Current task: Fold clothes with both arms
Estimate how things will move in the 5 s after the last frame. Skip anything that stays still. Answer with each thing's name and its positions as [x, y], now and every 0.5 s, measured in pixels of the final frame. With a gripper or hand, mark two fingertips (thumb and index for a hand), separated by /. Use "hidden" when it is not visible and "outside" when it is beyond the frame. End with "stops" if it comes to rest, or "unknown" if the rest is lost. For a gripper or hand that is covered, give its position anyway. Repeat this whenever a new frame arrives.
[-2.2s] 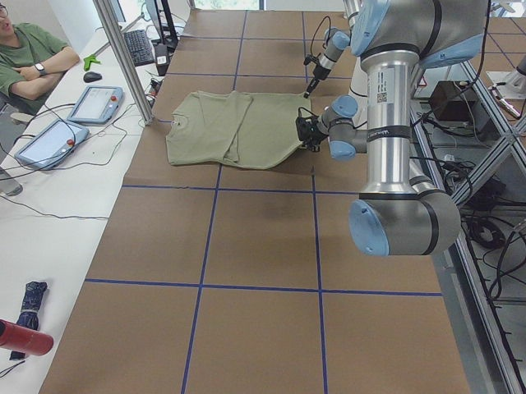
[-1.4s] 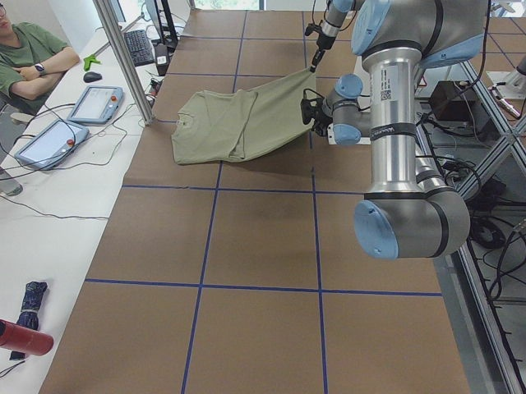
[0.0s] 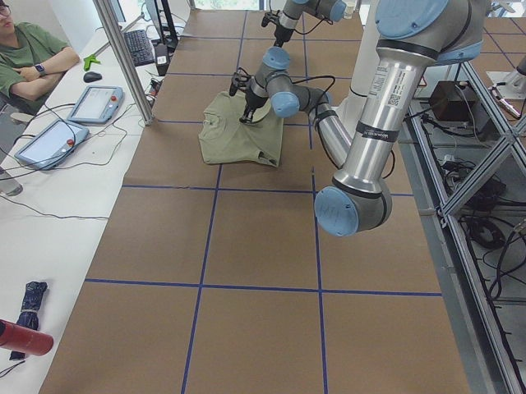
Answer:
olive green shirt: [242, 127] [240, 127] [238, 126] [237, 126] [237, 127] [237, 127] [237, 127] [237, 127] [237, 127] [233, 130] [224, 136]
hand on the left: [51, 71]/[58, 71] [51, 71]/[58, 71] [51, 71]/[58, 71] [51, 71]/[58, 71] [51, 71]/[58, 71] [52, 70]/[58, 71] [54, 68]/[60, 68] [56, 67]/[62, 66] [60, 61]/[66, 60] [64, 55]/[70, 55] [64, 55]/[72, 56]
hand on the right: [14, 68]/[16, 75] [14, 68]/[16, 75] [14, 68]/[16, 75] [14, 68]/[16, 75] [14, 68]/[16, 75] [14, 68]/[16, 75] [14, 68]/[17, 74] [15, 67]/[18, 74] [16, 49]/[16, 49] [16, 29]/[12, 22] outside
robot's left gripper: [244, 122]/[244, 121] [218, 132]/[218, 131] [205, 149]/[205, 149] [203, 151]/[203, 150] [204, 151]/[206, 147] [225, 149]/[233, 133] [252, 164]/[256, 147] [261, 166]/[263, 155] [264, 165]/[265, 156] [264, 162]/[264, 161] [240, 169]/[240, 169]
robot's right gripper: [271, 63]/[272, 63] [244, 71]/[244, 71] [223, 80]/[223, 80] [218, 80]/[218, 79] [216, 86]/[220, 81] [224, 78]/[229, 70] stops

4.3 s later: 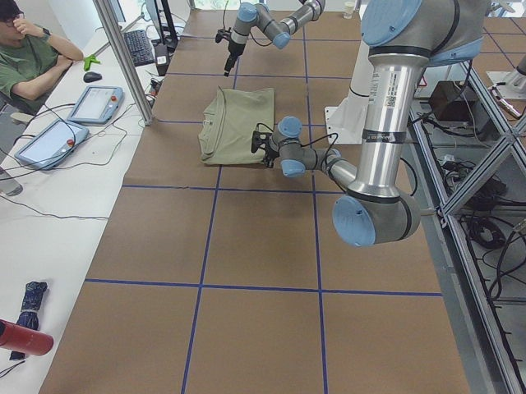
olive green shirt: [237, 127] [228, 133] [219, 139] [211, 145] [206, 148] stops
robot's left gripper: [265, 162]/[265, 160] [257, 163]/[257, 163] [209, 177]/[209, 177] [158, 173]/[158, 173] [157, 171]/[164, 164] [179, 168]/[190, 151] [198, 163]/[207, 146] stops
robot's right gripper: [227, 76]/[232, 68] [227, 76]/[232, 68] [227, 76]/[232, 68] [230, 75]/[235, 67] [232, 82]/[239, 75] [217, 101]/[226, 96] [214, 115]/[221, 109] [215, 118]/[221, 113] stops

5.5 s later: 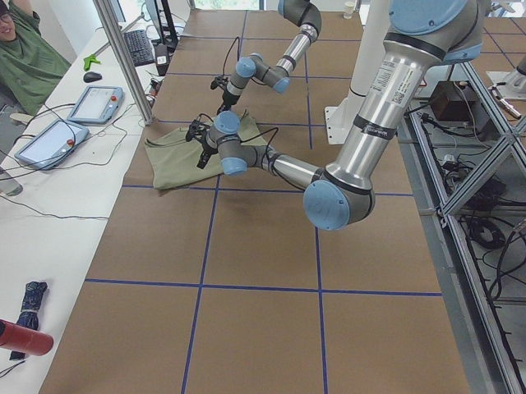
olive green shirt: [205, 149] [216, 140] [226, 132] [236, 124] stops
robot's right gripper: [219, 120]/[222, 117] [221, 118]/[221, 118] [236, 108]/[236, 108] [265, 95]/[265, 94] [268, 95]/[269, 90] [267, 103]/[268, 91] [264, 113]/[265, 99] [264, 114]/[264, 100] [264, 110]/[264, 95] [267, 98]/[266, 83] [267, 92]/[266, 77]

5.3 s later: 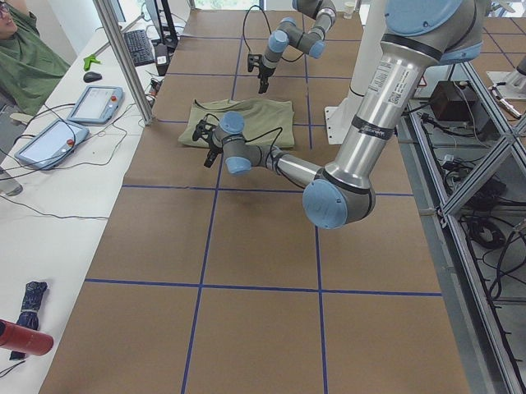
hand on the left: outside outside outside outside outside outside [55, 57]/[62, 57] [42, 63]/[48, 64] [27, 69]/[34, 71] stops
hand on the right: outside outside outside outside outside outside [71, 43]/[70, 48] [73, 46]/[74, 52] [76, 50]/[79, 56] stops
robot's left gripper: [207, 164]/[216, 147] [207, 165]/[215, 148] [207, 166]/[215, 149] [207, 166]/[215, 150] [207, 166]/[215, 149] [207, 166]/[215, 149] [209, 166]/[217, 150] [210, 165]/[218, 148] [223, 148]/[231, 130] [257, 139]/[260, 121] [280, 147]/[277, 131]
robot's right gripper: [261, 93]/[261, 79] [245, 106]/[244, 94] [241, 107]/[240, 98] [240, 106]/[240, 102] [241, 106]/[241, 102] [241, 103]/[241, 103] [246, 95]/[246, 95] [248, 97]/[247, 91] [254, 88]/[255, 79] [269, 82]/[272, 78] [273, 83]/[278, 81]

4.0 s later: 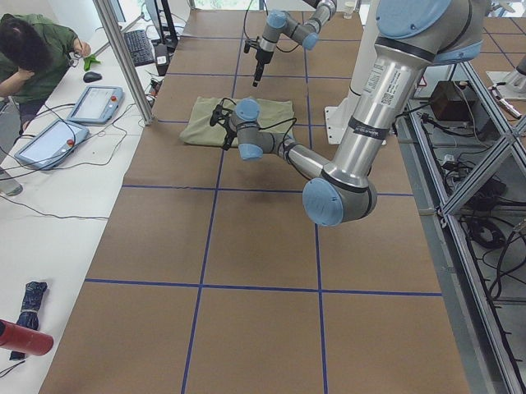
hand on the left: [27, 69]/[34, 71] [27, 71]/[34, 73] [27, 73]/[34, 75] [27, 75]/[34, 77] [26, 74]/[32, 77] [24, 74]/[31, 76] [23, 74]/[30, 75] [22, 73]/[29, 74] [34, 67]/[41, 68] [57, 58]/[63, 58] [57, 45]/[62, 42]
hand on the right: [76, 50]/[79, 56] [76, 50]/[79, 56] [76, 51]/[79, 56] [76, 51]/[79, 56] [76, 51]/[79, 56] [76, 51]/[79, 56] [76, 51]/[79, 56] [75, 49]/[77, 54] [74, 45]/[75, 51] [74, 40]/[73, 46] [69, 31]/[67, 34]
robot's left gripper: [224, 147]/[231, 130] [257, 140]/[261, 121] [280, 147]/[277, 131] [290, 149]/[286, 137] [294, 149]/[291, 137] [294, 148]/[291, 137] [294, 147]/[291, 138] [292, 143]/[292, 142] stops
robot's right gripper: [254, 88]/[256, 79] [269, 82]/[273, 78] [273, 83]/[278, 81] [272, 83]/[277, 81] [272, 83]/[277, 81] [272, 83]/[277, 81] [272, 84]/[277, 82] [273, 86]/[278, 84] [277, 97]/[286, 93] [279, 107]/[288, 102] [279, 108]/[288, 104]

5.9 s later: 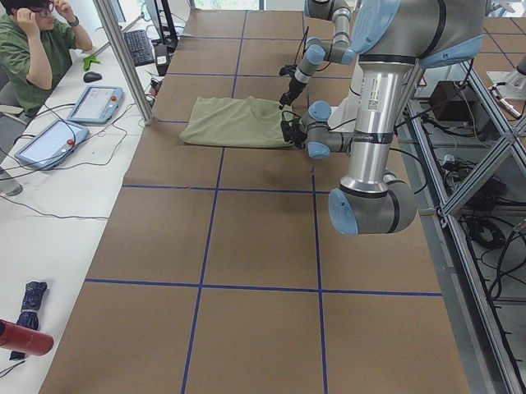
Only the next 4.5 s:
olive green shirt: [239, 123] [239, 123] [239, 123] [237, 122] [247, 121] [258, 121] [266, 121] [263, 124] stops
hand on the left: [28, 14]/[30, 8] [45, 12]/[46, 5] [60, 11]/[62, 3] [66, 32]/[74, 27] [64, 32]/[73, 27] [62, 31]/[71, 27] stops
hand on the right: [56, 8]/[52, 2] [60, 13]/[56, 7] [64, 19]/[60, 12] [60, 28]/[52, 29] stops
robot's left gripper: [292, 142]/[292, 141] [292, 142]/[292, 141] [292, 142]/[292, 141] [293, 134]/[293, 133] [309, 98]/[309, 98] [302, 98]/[302, 98] [269, 114]/[269, 114] [248, 124]/[248, 123] [240, 126]/[240, 125] [234, 126]/[236, 119]
robot's right gripper: [281, 109]/[288, 105] [281, 110]/[287, 107] [283, 110]/[284, 109] [283, 103]/[283, 103] [300, 72]/[301, 72] [297, 72]/[297, 72] [274, 85]/[275, 85] [262, 91]/[262, 91] [254, 97]/[255, 97] [248, 97]/[254, 91]

